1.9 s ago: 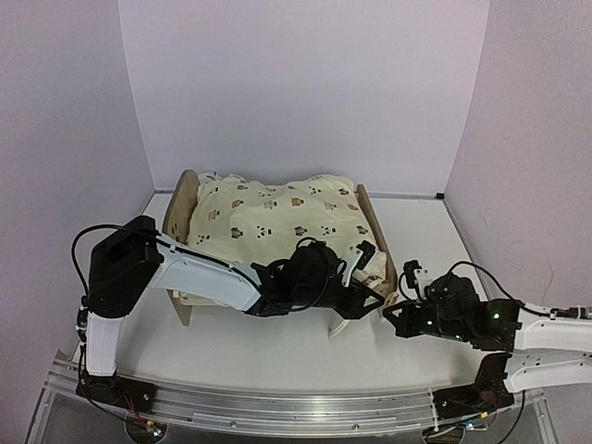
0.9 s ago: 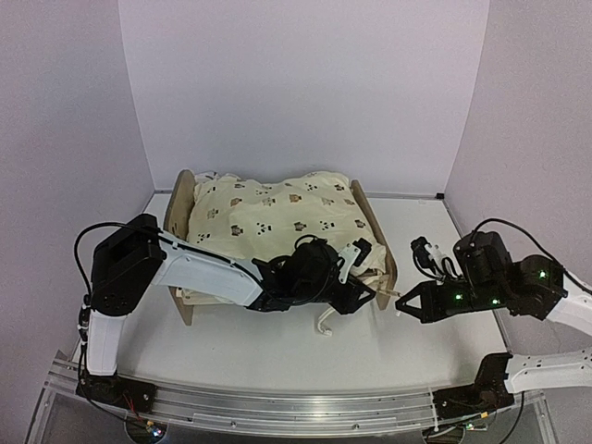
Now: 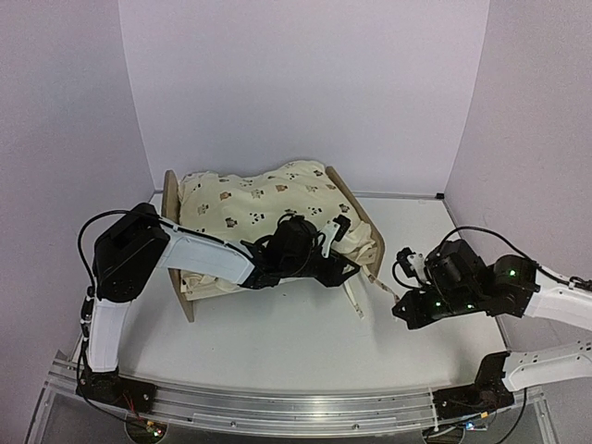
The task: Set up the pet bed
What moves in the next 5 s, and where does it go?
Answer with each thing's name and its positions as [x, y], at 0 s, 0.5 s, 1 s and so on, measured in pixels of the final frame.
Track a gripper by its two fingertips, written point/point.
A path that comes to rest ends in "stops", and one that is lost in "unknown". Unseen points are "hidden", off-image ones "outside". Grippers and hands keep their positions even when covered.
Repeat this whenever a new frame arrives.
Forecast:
robot's left gripper: [345, 262]/[357, 269] [341, 270]/[353, 277] [315, 289]/[329, 295] [312, 292]/[326, 298] [315, 295]/[328, 302] [316, 296]/[329, 303] [315, 296]/[329, 303] [322, 298]/[335, 306] [335, 289]/[348, 297] [347, 274]/[359, 281] [358, 268]/[370, 274]
robot's right gripper: [395, 311]/[395, 311] [373, 317]/[373, 317] [344, 338]/[345, 338] [347, 314]/[369, 308] [366, 318]/[383, 311] [358, 318]/[372, 313] [359, 314]/[359, 314] [374, 308]/[375, 308] [390, 305]/[390, 305] [395, 291]/[395, 291] [390, 279]/[390, 279]

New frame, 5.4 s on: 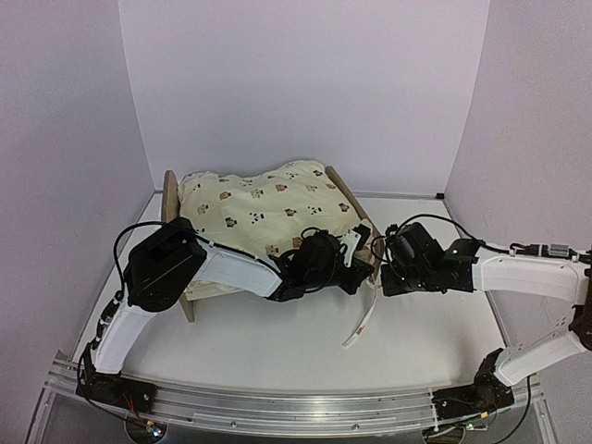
robot's left gripper: [370, 269]/[371, 270] [369, 274]/[369, 274] [369, 268]/[369, 268] [369, 266]/[371, 267] [362, 260]/[373, 265] [339, 255]/[363, 263] [323, 251]/[351, 267] [328, 250]/[339, 265] [337, 248]/[343, 261] [341, 246]/[345, 257] [345, 250]/[349, 261]
robot's right gripper: [389, 277]/[389, 277] [385, 276]/[385, 276] [370, 269]/[370, 269] [362, 264]/[362, 264] [355, 257]/[355, 257] stops

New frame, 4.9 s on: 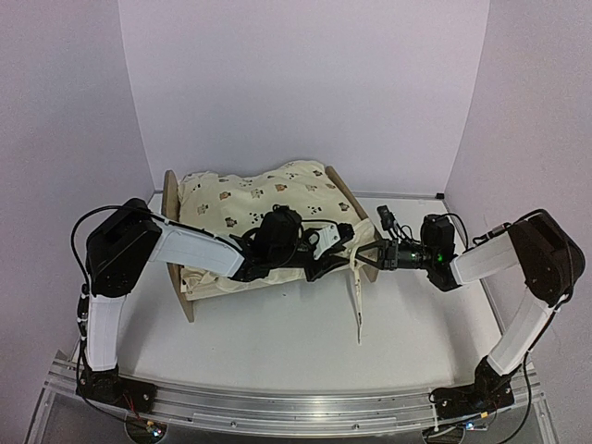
robot's left gripper: [344, 251]/[348, 262] [348, 251]/[351, 259] [350, 255]/[350, 255] [349, 253]/[349, 253] [351, 254]/[351, 254] [355, 261]/[355, 261] [355, 258]/[355, 258] [357, 256]/[357, 256] [363, 244]/[363, 244] [377, 216]/[377, 216] [363, 193]/[363, 193]
robot's right gripper: [353, 253]/[353, 253] [352, 253]/[352, 253] [353, 251]/[353, 251] [357, 250]/[358, 252] [370, 255]/[377, 260] [346, 309]/[359, 307] [356, 310]/[369, 306] [355, 314]/[366, 311] [363, 305]/[364, 305] [374, 310]/[374, 310] [370, 310]/[370, 310]

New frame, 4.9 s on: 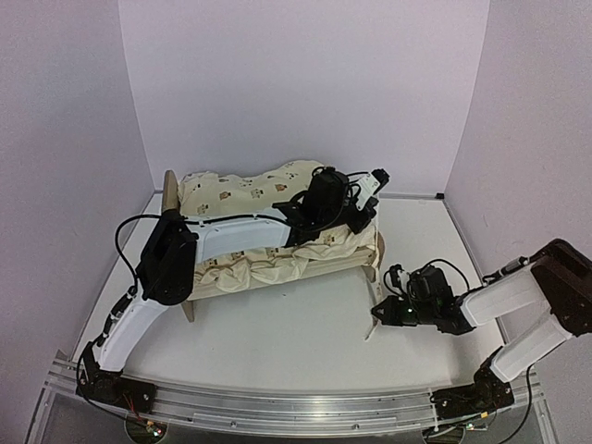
wooden pet bed frame: [268, 240] [268, 240] [268, 240] [268, 240] [268, 240] [268, 240] [268, 240] [273, 241] [284, 243] [308, 251] [301, 261]
cream bear-print cushion with ties: [270, 228] [270, 228] [270, 228] [270, 228] [270, 228] [270, 228] [270, 228] [275, 229] [284, 232] [311, 241] [308, 249]
robot's left gripper: [374, 203]/[374, 203] [341, 173]/[341, 173] [334, 177]/[342, 183] [303, 162]/[335, 181] [235, 188]/[271, 196] [163, 207]/[202, 205] [155, 225]/[186, 224] [159, 226]/[178, 226] [179, 224]/[186, 224] [208, 219]/[214, 219] [201, 225]/[206, 225]
robot's right gripper: [373, 311]/[373, 311] [369, 304]/[369, 304] [363, 298]/[372, 301] [380, 287]/[404, 292] [333, 258]/[354, 255] [236, 289]/[256, 270] [335, 231]/[368, 224] [368, 236]/[387, 237] [388, 252]/[392, 251] [418, 274]/[436, 277] [385, 230]/[415, 231]

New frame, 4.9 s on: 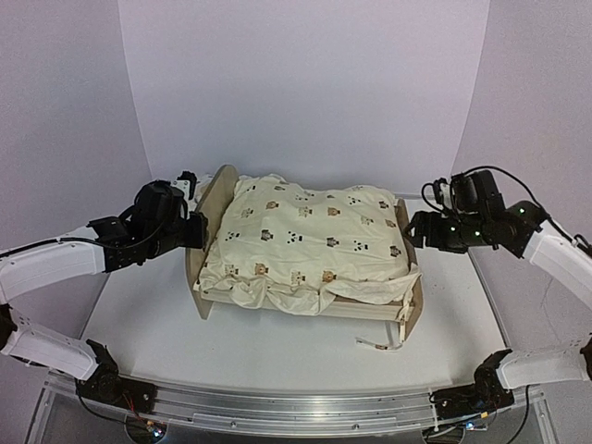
wooden pet bed frame: [302, 258] [302, 269] [305, 272] [305, 272] [305, 272] [305, 272] [305, 272] [306, 272] [315, 274] stops
cream bear-print cushion with ties: [308, 247] [309, 256] [314, 259] [314, 259] [314, 259] [315, 259] [329, 254] [338, 253] [344, 254] stops
robot's left gripper: [202, 223]/[207, 224] [198, 240]/[205, 240] [194, 244]/[212, 243] [172, 238]/[197, 234] [167, 241]/[193, 238] [166, 242]/[191, 239] [182, 227]/[206, 227] [227, 225]/[247, 232] [266, 238]/[278, 244] [279, 238]/[282, 240] [269, 223]/[269, 223]
robot's right gripper: [404, 234]/[433, 239] [309, 262]/[337, 248] [238, 313]/[255, 288] [217, 306]/[234, 277] [213, 290]/[230, 263] [227, 275]/[227, 274] [269, 225]/[269, 224] [306, 212]/[306, 212] [316, 214]/[317, 214] stops

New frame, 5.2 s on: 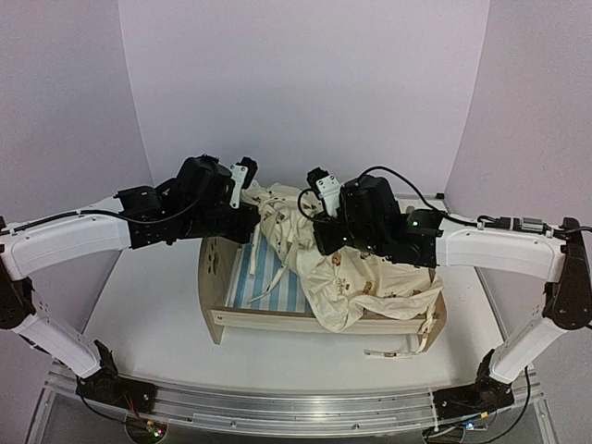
robot's left gripper: [259, 220]/[259, 220] [231, 231]/[233, 231] [221, 234]/[238, 235] [211, 232]/[230, 233] [230, 240]/[247, 244] [256, 248]/[262, 251] [263, 243]/[263, 243] [263, 238]/[263, 238] [264, 229]/[264, 229] [262, 222]/[262, 222] [260, 220]/[260, 220]
robot's right gripper: [314, 220]/[314, 220] [299, 238]/[300, 238] [288, 248]/[289, 247] [272, 255]/[272, 255] [275, 250]/[277, 249] [276, 249]/[284, 244] [293, 244]/[311, 231] [253, 322]/[264, 308] [251, 301]/[264, 287] [262, 282]/[275, 268] [258, 279]/[268, 269]

